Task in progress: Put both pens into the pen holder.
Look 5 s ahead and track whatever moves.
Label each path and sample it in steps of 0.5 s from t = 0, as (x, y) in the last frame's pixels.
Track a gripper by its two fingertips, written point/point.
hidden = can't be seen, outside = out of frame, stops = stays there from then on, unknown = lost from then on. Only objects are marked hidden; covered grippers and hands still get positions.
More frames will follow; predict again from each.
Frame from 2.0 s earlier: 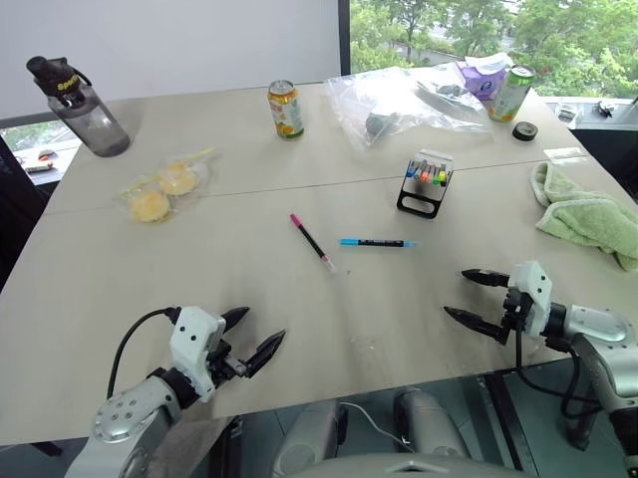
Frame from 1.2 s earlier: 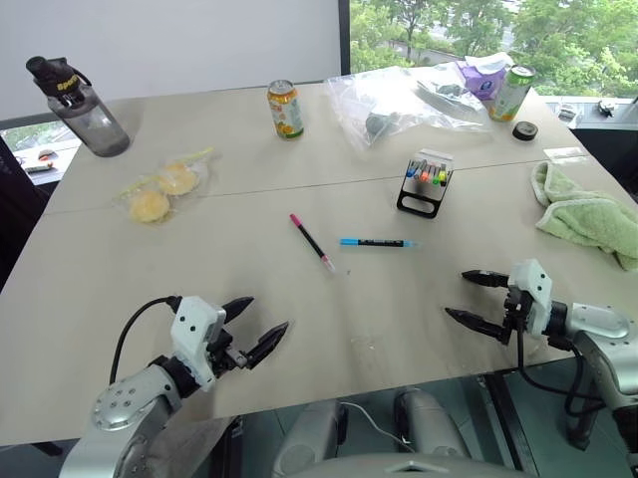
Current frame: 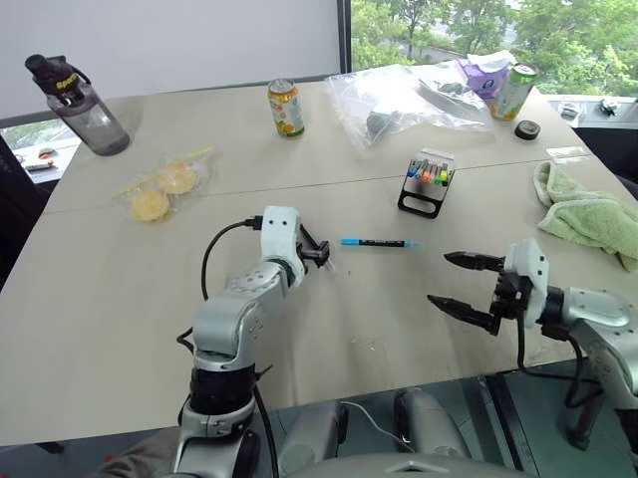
pink-capped black pen: (313, 243) (305, 246) (293, 246) (340, 239) (373, 246) (377, 232) (390, 197) (398, 175) (397, 176) (396, 176) (406, 169)
left gripper: (291, 249)/(323, 243) (298, 249)/(310, 246) (290, 242)/(297, 243) (339, 233)/(347, 236) (370, 238)/(384, 246) (353, 232)/(386, 254) (332, 225)/(365, 253) (319, 221)/(352, 251) (319, 217)/(352, 248) (323, 209)/(357, 244) (324, 205)/(357, 241)
right gripper: (444, 256)/(427, 296) (448, 254)/(431, 295) (446, 252)/(429, 293) (395, 208)/(380, 231) (370, 208)/(356, 216) (367, 198)/(363, 202) (370, 170)/(366, 179) (371, 156)/(367, 168) (374, 151)/(368, 172) (385, 136)/(371, 186) (409, 105)/(382, 154)

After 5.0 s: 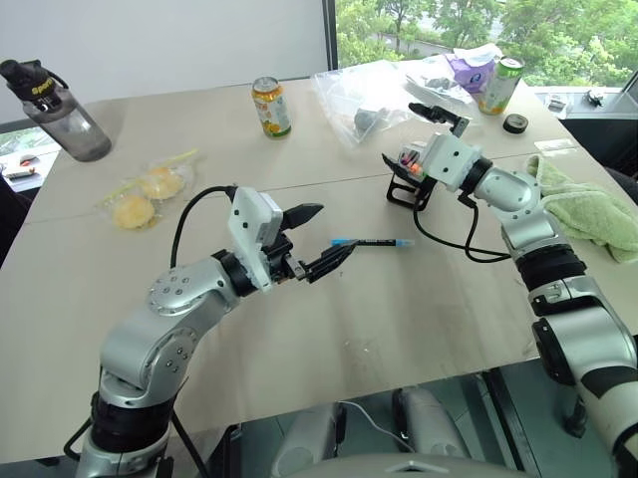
pink-capped black pen: (406, 169) (407, 167) (422, 163) (419, 162) (416, 162) (414, 160) (412, 160) (410, 160) hidden hidden hidden
blue-capped black pen: (373, 243) (373, 243) (381, 242) (379, 242) (382, 237) (390, 216) (396, 204) (401, 192) (388, 171) (393, 171) (394, 170)
left gripper: (324, 205)/(357, 241) (317, 215)/(350, 249) (321, 221)/(346, 255) (365, 217)/(372, 253) (368, 225)/(374, 244) (378, 218)/(382, 224) (379, 213)/(388, 227) (379, 207)/(395, 229) (339, 219)/(358, 247) (317, 206)/(341, 234) (311, 208)/(337, 236)
right gripper: (409, 105)/(382, 154) (393, 141)/(369, 186) (440, 227)/(422, 267) (501, 265)/(473, 300) (488, 252)/(457, 279) (463, 239)/(431, 256) (441, 207)/(420, 219) (419, 176)/(410, 182) (395, 147)/(377, 156) (374, 157)/(375, 173) (377, 161)/(378, 175)

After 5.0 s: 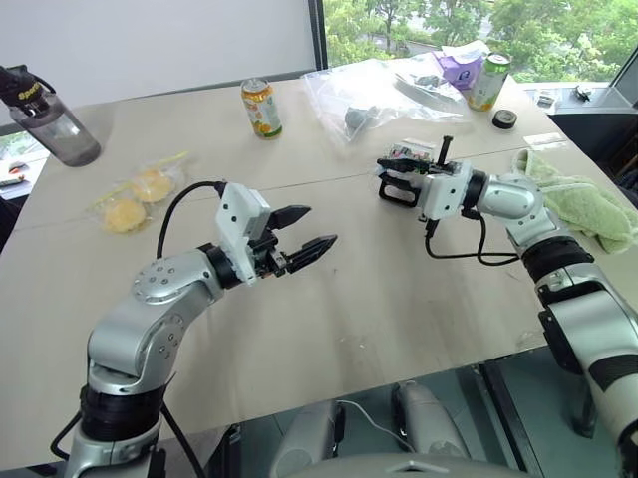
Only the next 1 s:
left gripper: (311, 208)/(337, 236) (298, 196)/(328, 222) (291, 195)/(322, 220)
right gripper: (377, 161)/(378, 175) (387, 150)/(385, 165) (400, 118)/(382, 164)

